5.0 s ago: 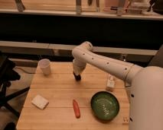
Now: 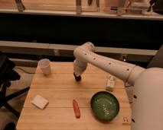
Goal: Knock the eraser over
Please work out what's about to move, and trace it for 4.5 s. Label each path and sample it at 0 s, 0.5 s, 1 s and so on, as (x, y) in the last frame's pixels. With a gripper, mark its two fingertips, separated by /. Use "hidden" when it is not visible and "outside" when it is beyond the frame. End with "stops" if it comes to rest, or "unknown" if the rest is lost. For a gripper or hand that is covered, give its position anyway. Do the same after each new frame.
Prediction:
black eraser: (77, 77) (77, 77) (77, 77) (77, 77) (77, 77) (77, 77) (77, 77) (78, 78) (78, 80) (78, 83)
robot gripper: (76, 75)/(78, 75) (76, 75)/(78, 75) (76, 75)/(78, 75) (76, 75)/(78, 75) (76, 75)/(78, 76) (76, 76)/(78, 76) (76, 76)/(78, 76) (76, 77)/(79, 77) (77, 78)/(79, 78) (77, 79)/(79, 79)

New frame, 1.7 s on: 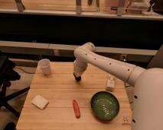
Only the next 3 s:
black eraser: (77, 77) (77, 77) (77, 77) (77, 77) (78, 79) (78, 81) (78, 83)
robot gripper: (76, 75)/(78, 75) (76, 75)/(78, 76) (76, 76)/(78, 76) (76, 76)/(79, 76) (76, 77)/(79, 77) (77, 78)/(79, 78) (77, 79)/(79, 79)

